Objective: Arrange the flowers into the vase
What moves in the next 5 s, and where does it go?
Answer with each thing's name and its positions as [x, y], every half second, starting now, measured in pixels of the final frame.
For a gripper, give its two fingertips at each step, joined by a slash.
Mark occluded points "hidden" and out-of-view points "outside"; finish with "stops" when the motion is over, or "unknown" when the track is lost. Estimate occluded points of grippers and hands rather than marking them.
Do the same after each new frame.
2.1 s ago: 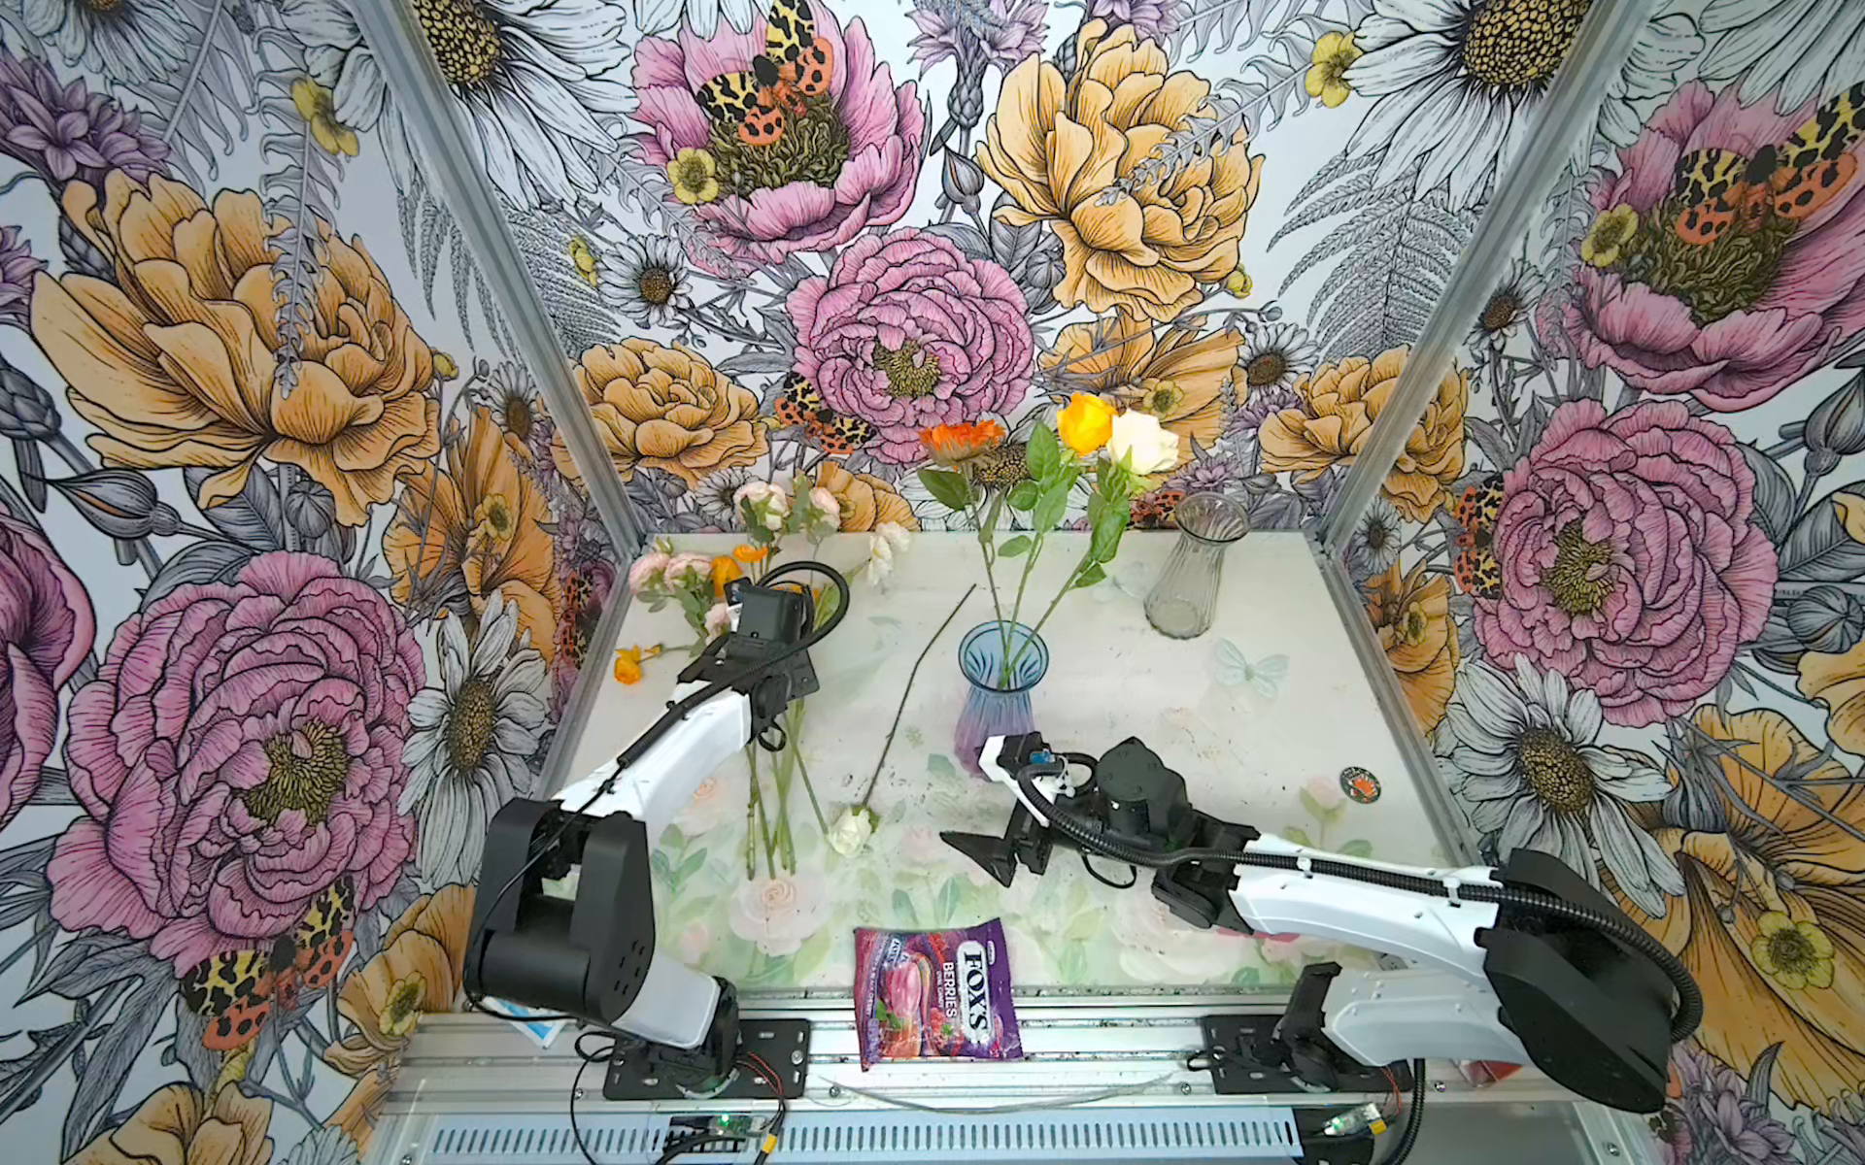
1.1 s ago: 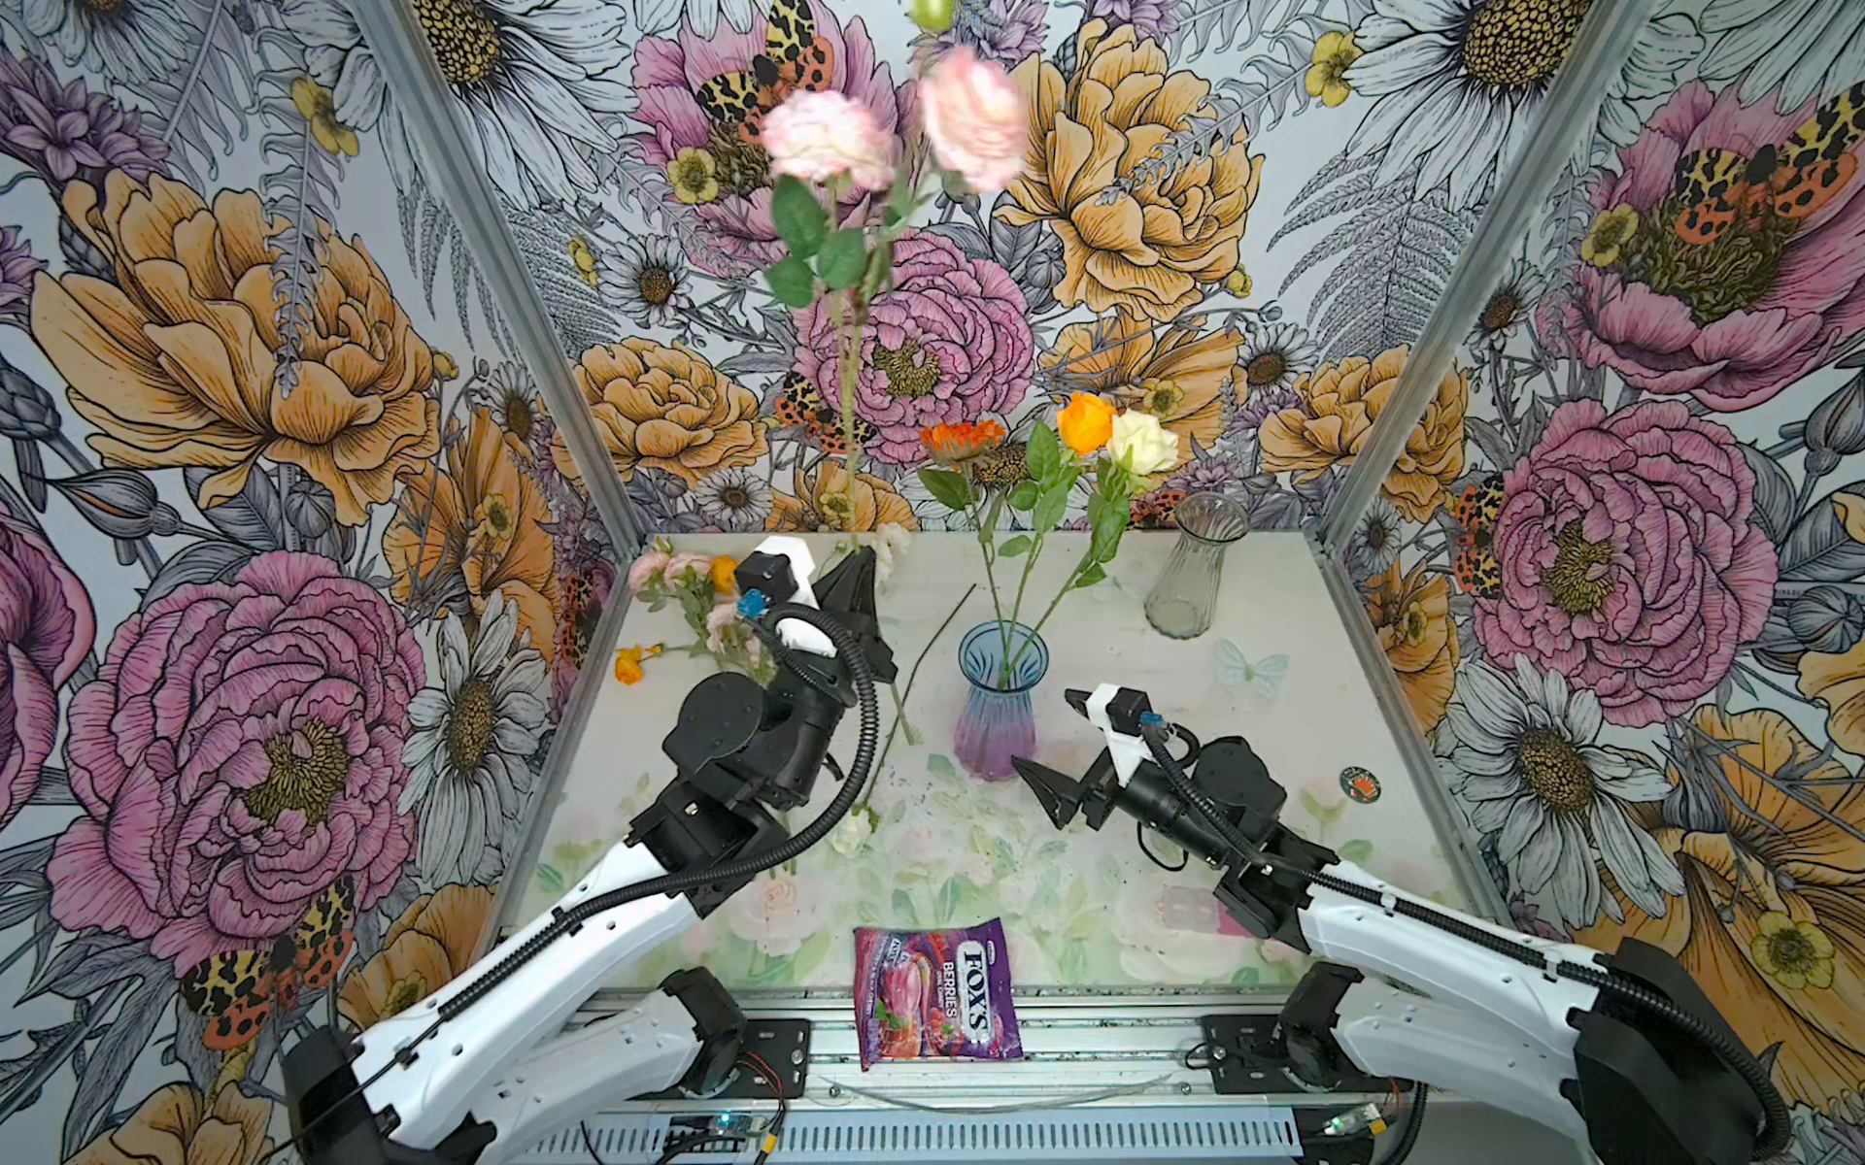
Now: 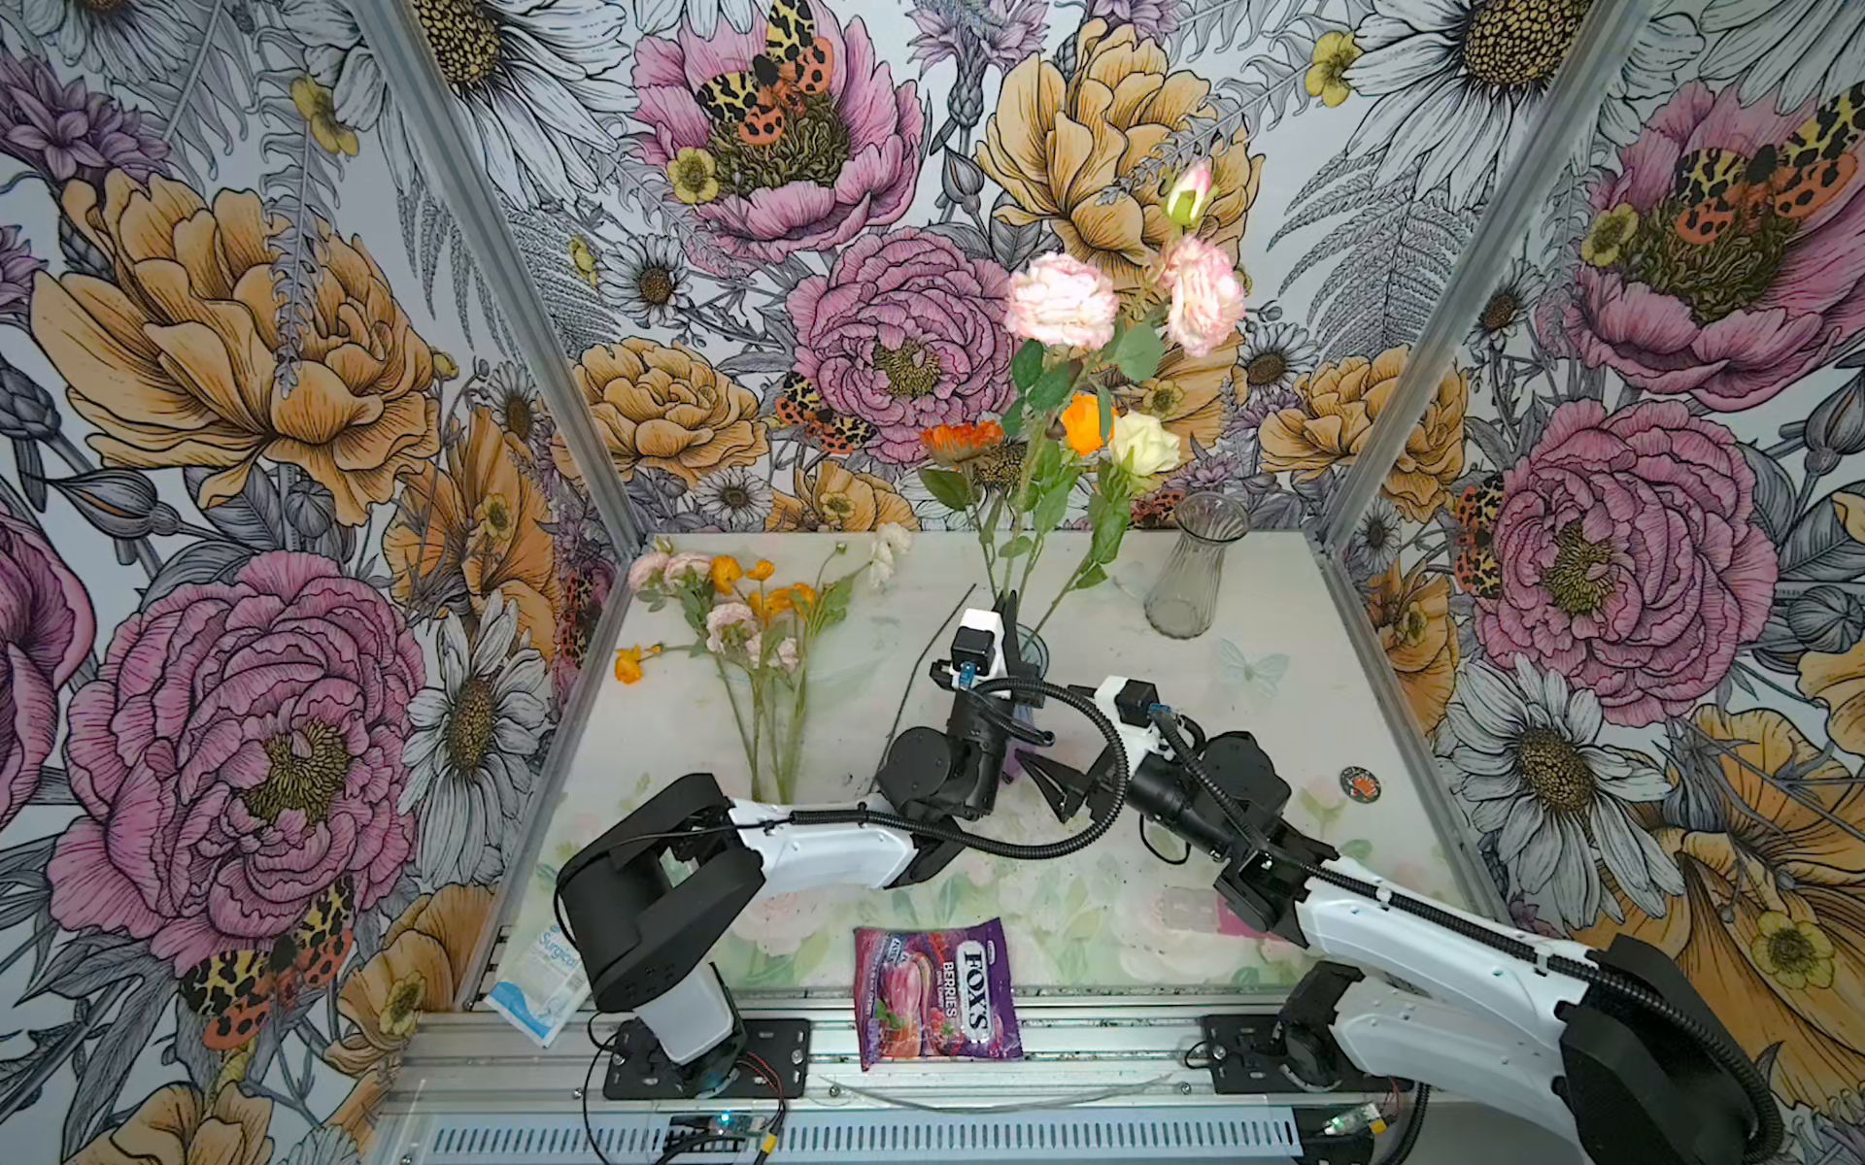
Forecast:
pink rose stem: [1096, 373] [1072, 422] [970, 489] stops
orange poppy stem: [723, 664] [723, 664] [723, 664] [723, 664] [723, 664] [723, 664] [714, 665] [704, 666] [749, 605] [833, 502] [916, 399]
robot's left gripper: [1010, 593]/[1015, 594] [981, 628]/[986, 629] [962, 632]/[993, 634] [933, 643]/[995, 649] [678, 687]/[724, 661] [730, 720]/[757, 707] [740, 733]/[761, 724] [752, 728]/[756, 727] [742, 655]/[747, 653] [837, 610]/[843, 610] [964, 541]/[970, 543]
robot's right gripper: [1017, 751]/[1067, 692] [1017, 751]/[1067, 692] [1015, 751]/[1065, 693] [1015, 751]/[1065, 692] [968, 801]/[1011, 729] [942, 832]/[979, 754] [942, 832]/[979, 753] [942, 832]/[979, 753] [948, 818]/[988, 742] [975, 790]/[1019, 722] [994, 773]/[1041, 709]

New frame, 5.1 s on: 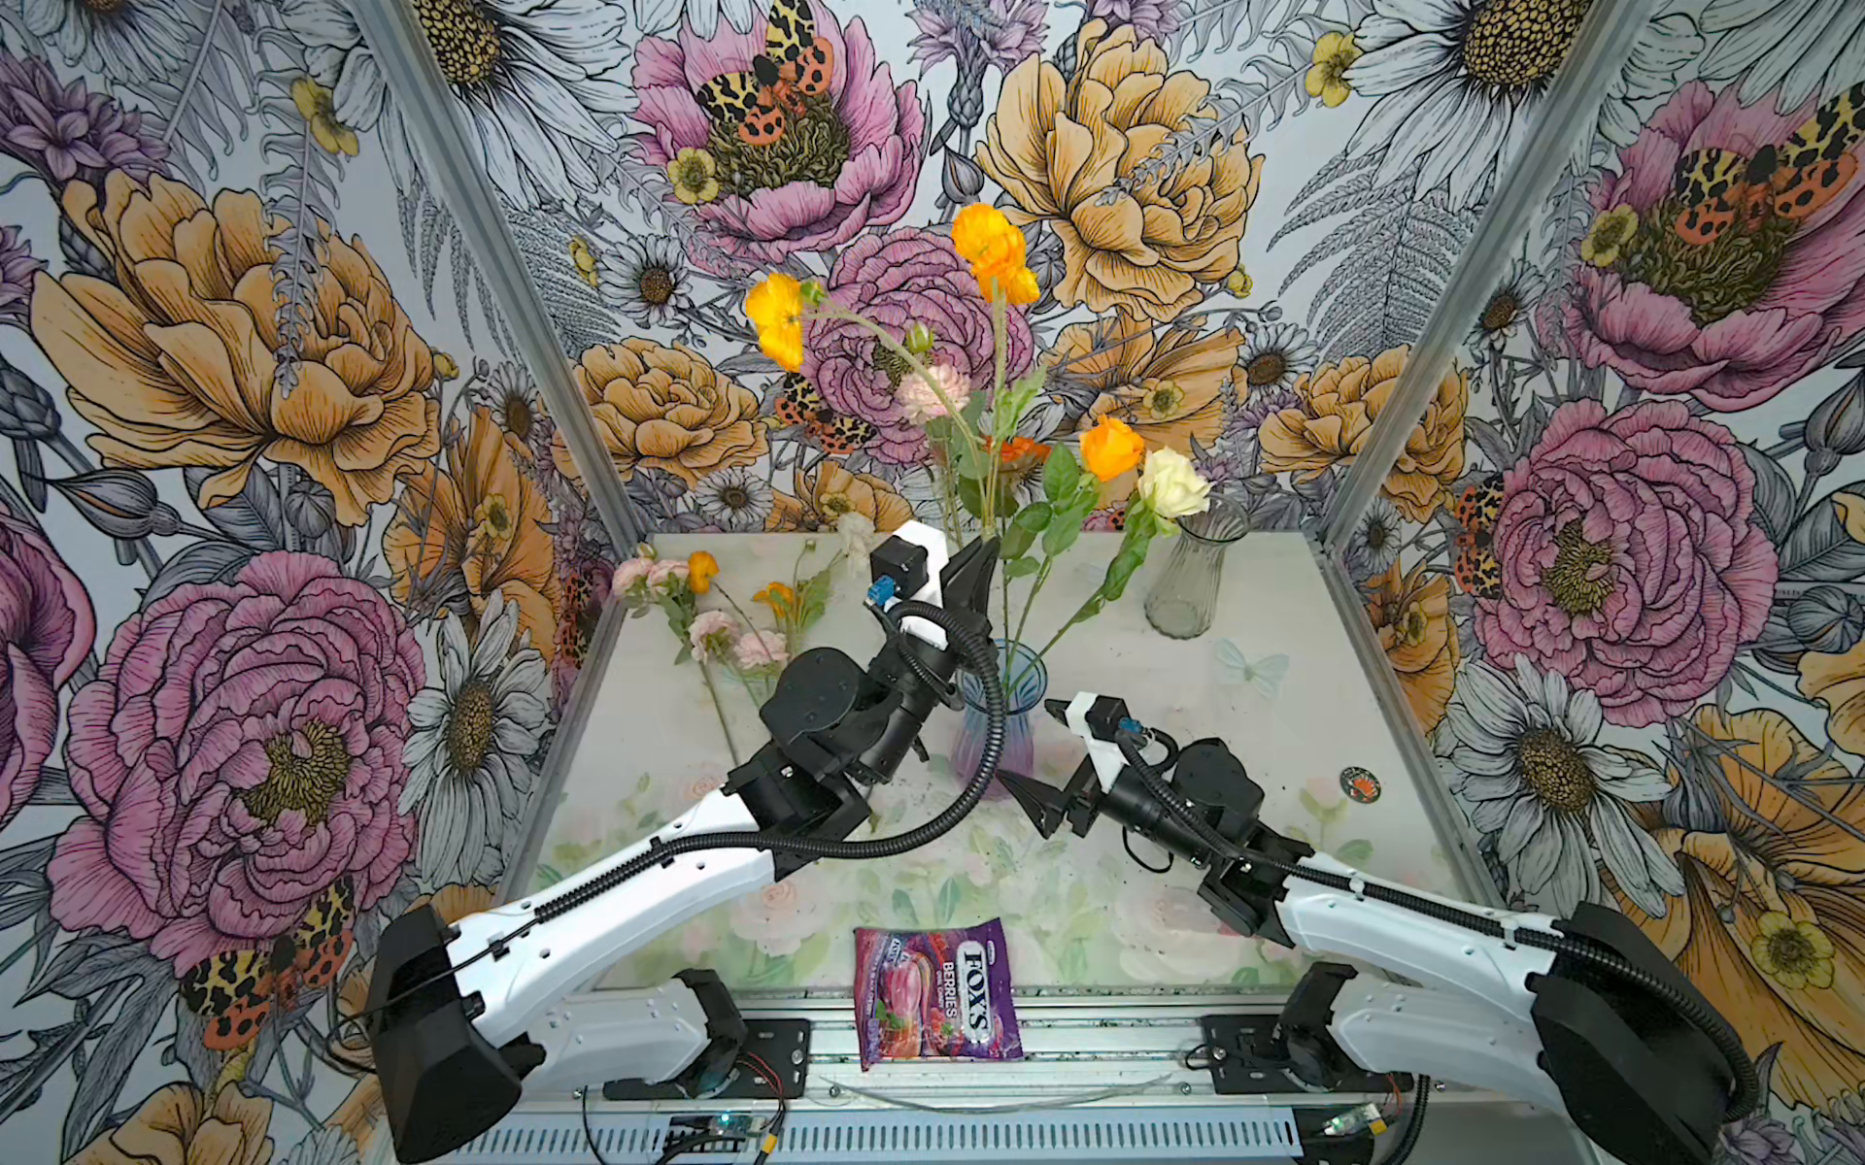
orange poppy stem: [932, 379] [924, 401] [942, 472] [949, 516] [961, 570] [981, 645] [959, 595] [957, 569] stops
robot's left gripper: [986, 537]/[993, 540] [999, 522]/[1005, 524] [994, 595]/[1000, 597] [1002, 622]/[1008, 624] [1013, 652]/[1021, 654] [1005, 664]/[1020, 668] [971, 657]/[1009, 667] [918, 640]/[984, 655] [891, 709]/[974, 739] [838, 762]/[917, 805] [850, 776]/[922, 839]
robot's right gripper: [996, 771]/[1044, 707] [1008, 762]/[1057, 701] [1008, 761]/[1058, 700] [1008, 760]/[1058, 700] [1008, 761]/[1058, 701] [1006, 767]/[1054, 705] [1004, 769]/[1051, 706] [1006, 763]/[1055, 703] [1032, 741]/[1088, 690] [1039, 750]/[1098, 709] [1022, 748]/[1079, 713]

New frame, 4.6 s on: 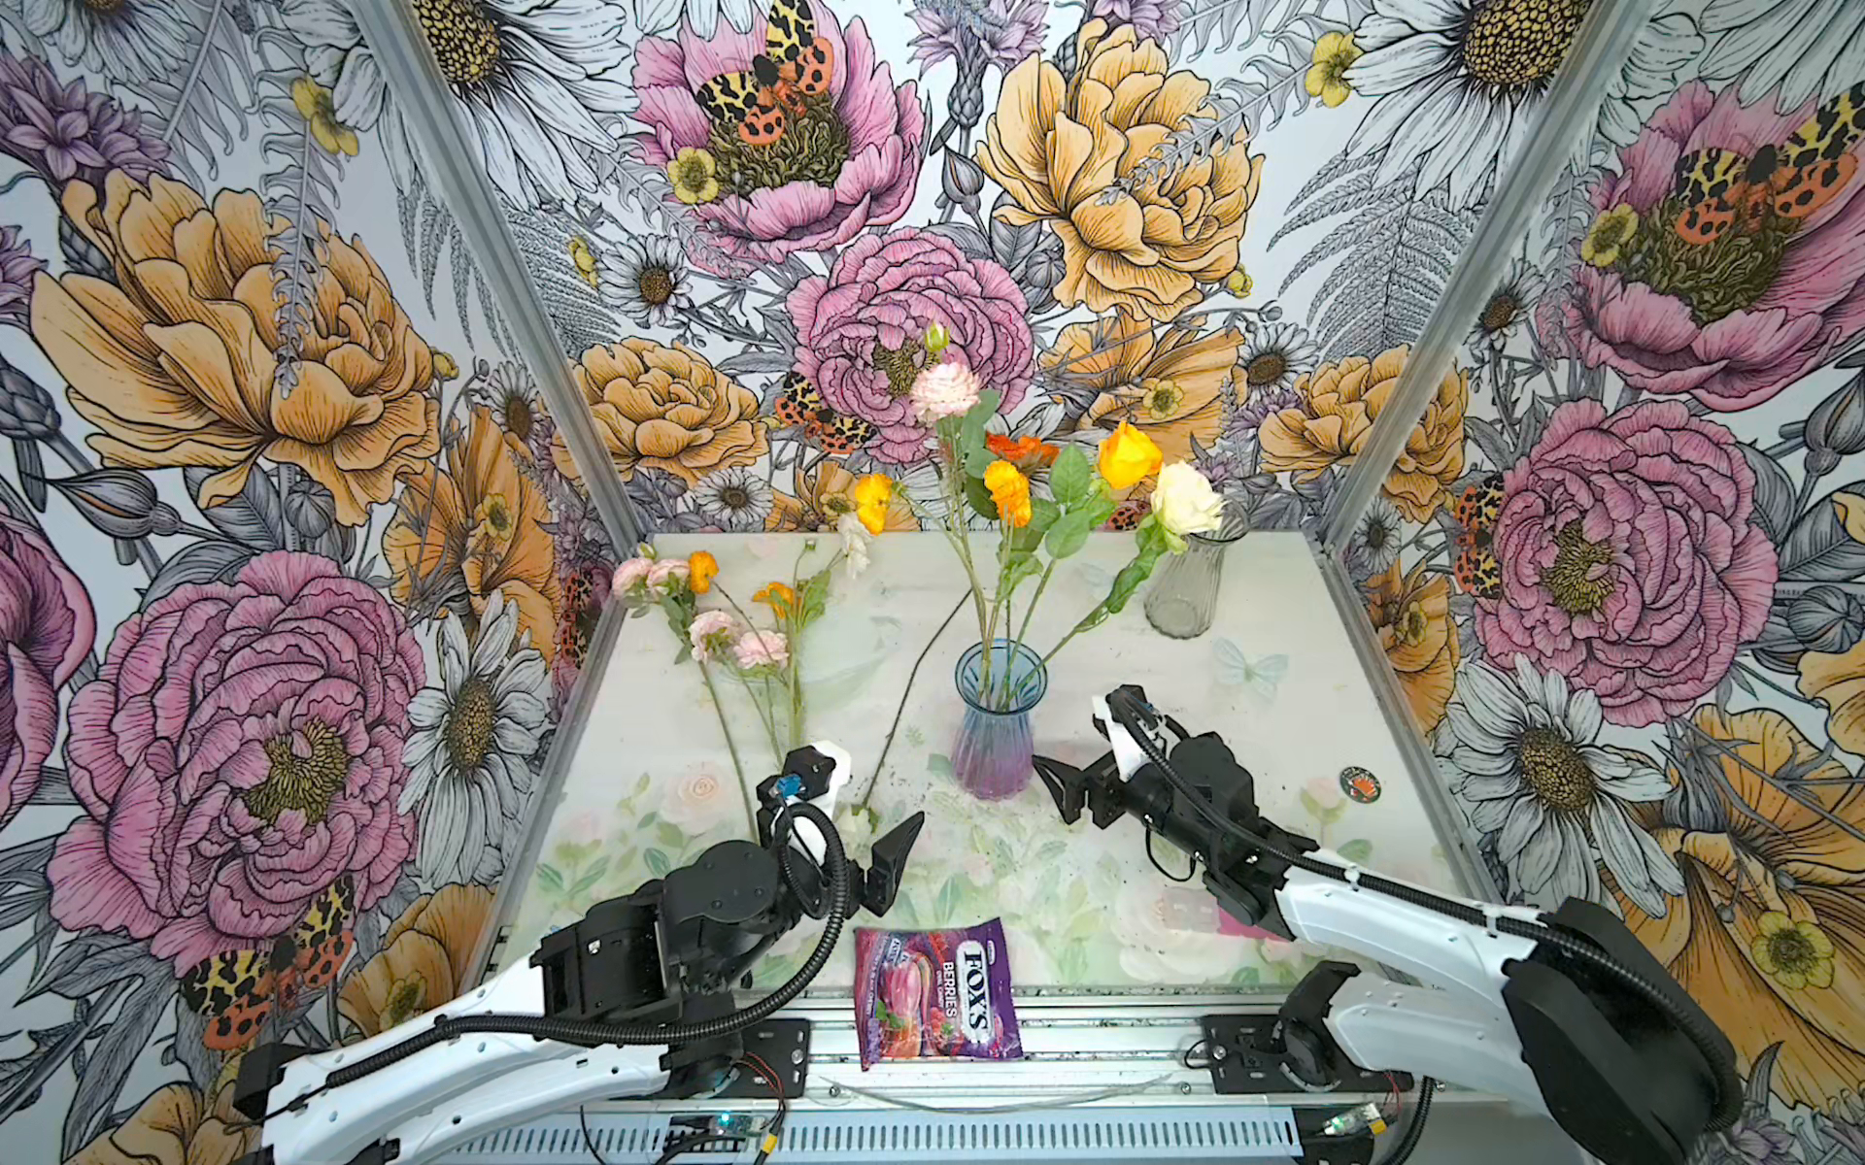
pink rose stem: [968, 489] [968, 489] [968, 489] [968, 489] [968, 489] [968, 489] [971, 487] [975, 484] [985, 454] [994, 402] [980, 355]
orange poppy stem: [959, 562] [959, 562] [959, 562] [959, 562] [959, 562] [959, 562] [964, 561] [968, 560] [977, 532] [986, 479] [988, 416]
blue and purple glass vase: [997, 716] [997, 716] [997, 716] [997, 716] [997, 716] [997, 716] [998, 716] [999, 716] [1001, 692] [1005, 642] [1018, 575]
robot's right gripper: [1034, 760]/[1092, 722] [1020, 747]/[1077, 711] [1016, 740]/[1073, 702] [1001, 739]/[1054, 693] [977, 717]/[1028, 670] [960, 704]/[1009, 656] [962, 698]/[997, 662] [966, 704]/[1002, 668] [973, 689]/[1010, 656] [966, 622]/[1007, 591] [992, 537]/[1034, 516]

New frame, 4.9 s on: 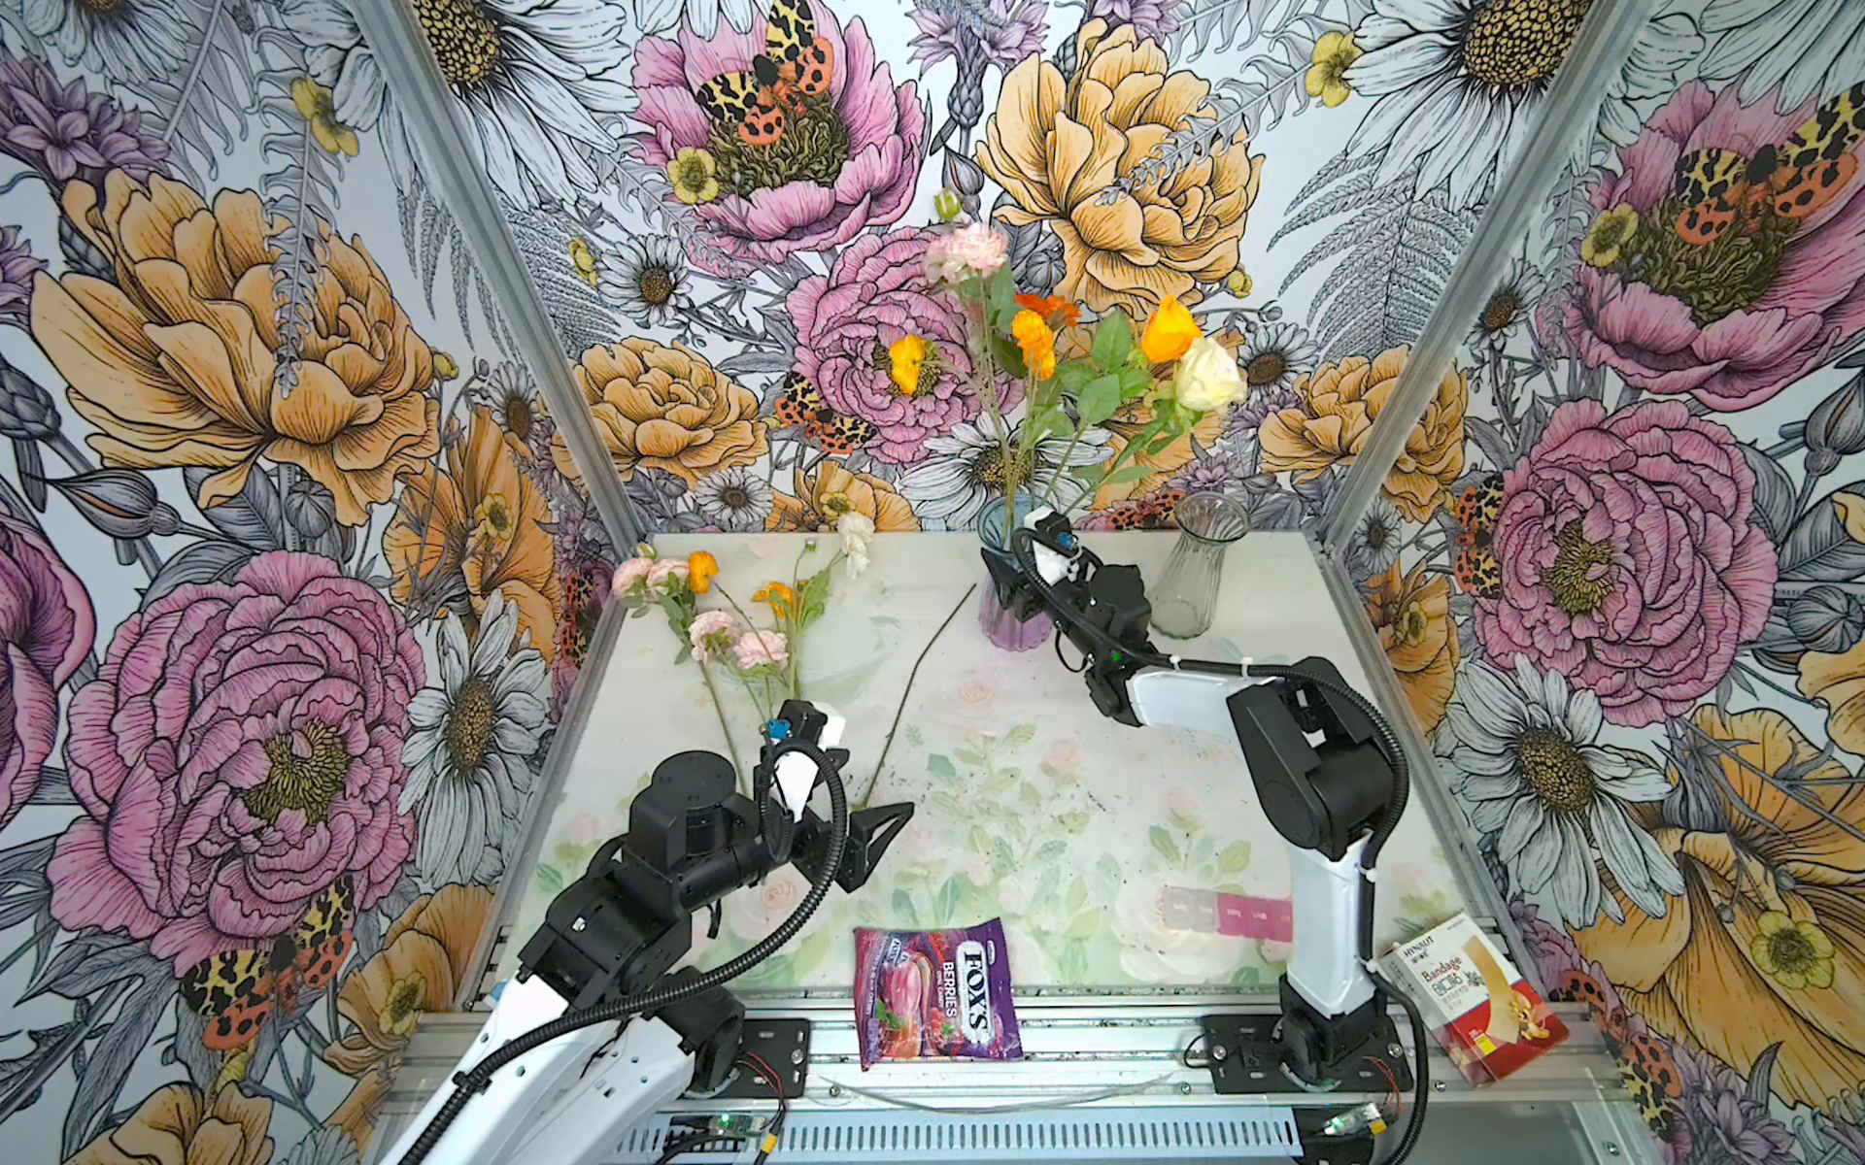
robot's left gripper: [849, 757]/[911, 808] [853, 756]/[911, 805] [851, 752]/[909, 799] [852, 752]/[910, 799] [851, 751]/[909, 797] [852, 750]/[908, 797] [852, 750]/[908, 797] [854, 751]/[910, 799] [853, 750]/[908, 799] [873, 703]/[929, 752] [998, 617]/[1037, 680]
robot's right gripper: [986, 546]/[1028, 523] [1008, 526]/[1048, 509] [1006, 523]/[1046, 507] [1008, 522]/[1048, 506] [1004, 518]/[1053, 499] [1004, 515]/[1062, 491] [1008, 535]/[1066, 511] [1015, 562]/[1073, 538] [1036, 588]/[1096, 563] [1088, 628]/[1156, 606] [1189, 629]/[1269, 631]

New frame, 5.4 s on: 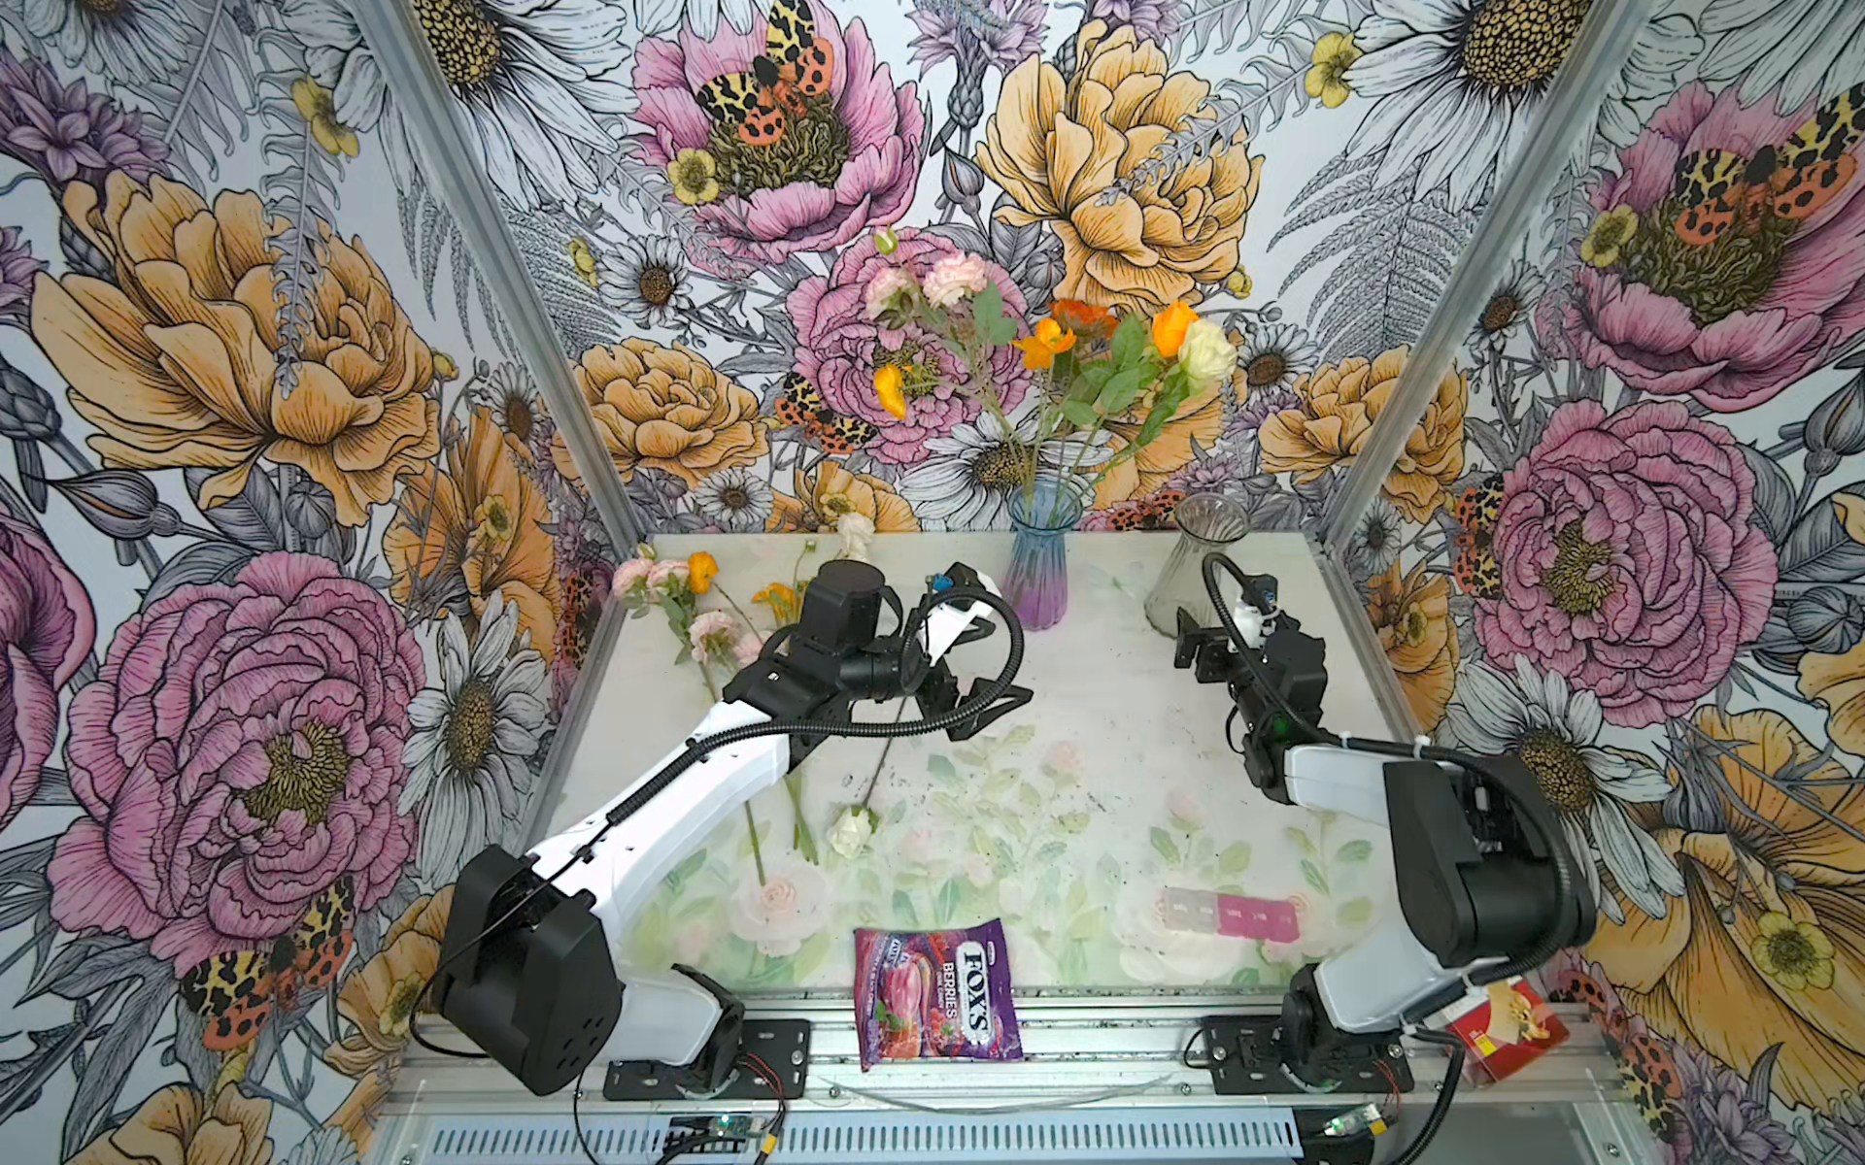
smoky grey glass vase: [1192, 568] [1192, 568] [1192, 568] [1192, 568] [1192, 568] [1190, 582] [1147, 625] [1063, 679] [1033, 715] stops
robot's left gripper: [993, 629]/[1028, 693] [980, 616]/[1014, 677] [983, 624]/[1016, 681] [986, 634]/[1019, 688] [993, 642]/[1024, 699] [995, 645]/[1026, 703] [990, 637]/[1022, 697] [967, 621]/[1000, 690] [946, 640]/[977, 710] stops
robot's right gripper: [1182, 609]/[1255, 606] [1168, 555]/[1239, 548] [1174, 542]/[1243, 537] [1173, 524]/[1233, 519] [1176, 529]/[1219, 525] [1173, 541]/[1216, 537] [1125, 591]/[1169, 578] [1034, 658]/[1078, 633] [999, 696]/[1042, 671] stops

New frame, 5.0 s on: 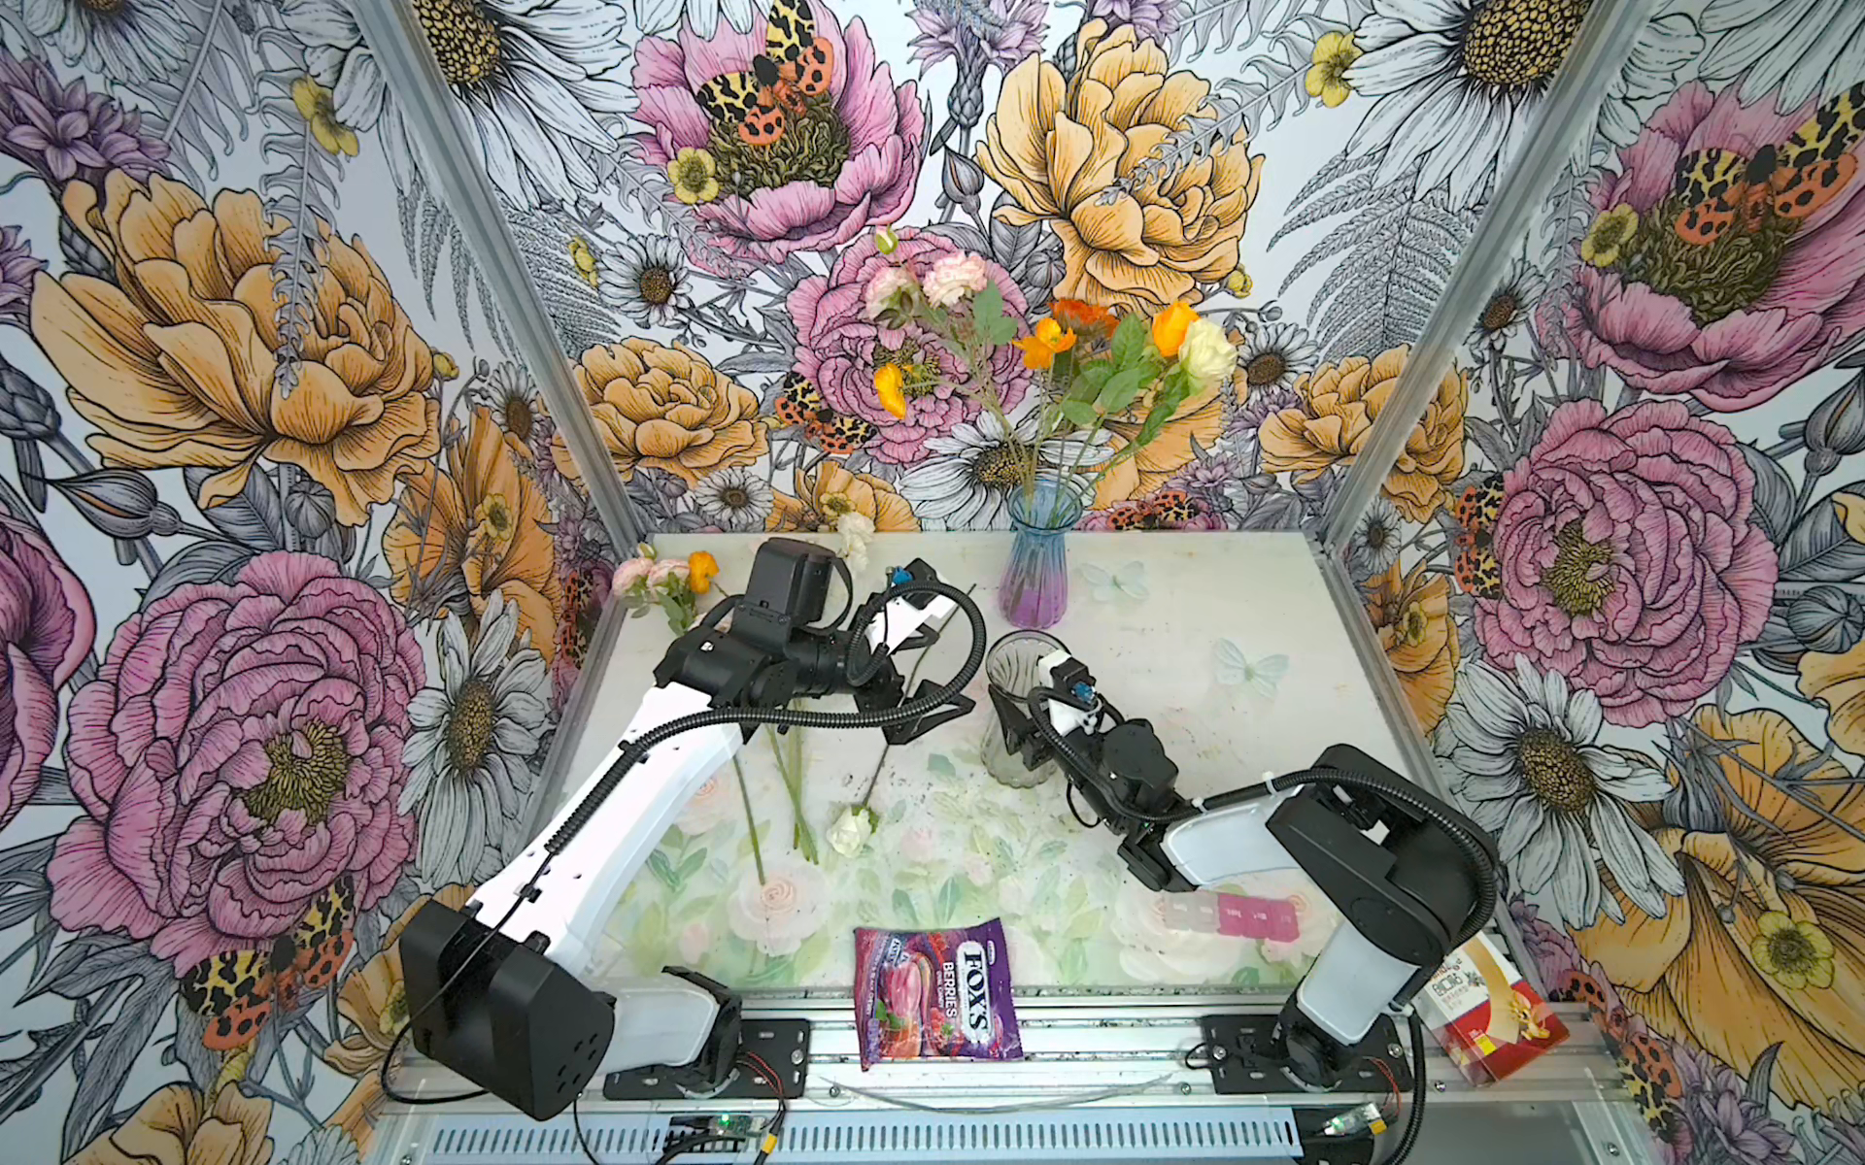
white rose with bare stem: [889, 740] [889, 740] [889, 740] [889, 740] [889, 740] [889, 740] [887, 738] [860, 674] [911, 695] [941, 743] [962, 757]
robot's left gripper: [937, 640]/[970, 705] [930, 631]/[966, 694] [835, 620]/[887, 628] [890, 717]/[907, 721] [879, 743]/[893, 747] [880, 752]/[894, 756] [880, 759]/[886, 760] [853, 693]/[856, 693] [920, 732]/[922, 733] [942, 763]/[944, 764] [946, 787]/[949, 789]
robot's right gripper: [993, 685]/[1041, 660] [988, 683]/[1054, 648] [1039, 735]/[1106, 697] [1058, 799]/[1118, 755] [1059, 831]/[1114, 784] [1055, 834]/[1109, 786] [1052, 836]/[1105, 786] [1056, 818]/[1111, 759] [1046, 739]/[1098, 666] [995, 733]/[1019, 663] [986, 727]/[995, 681]

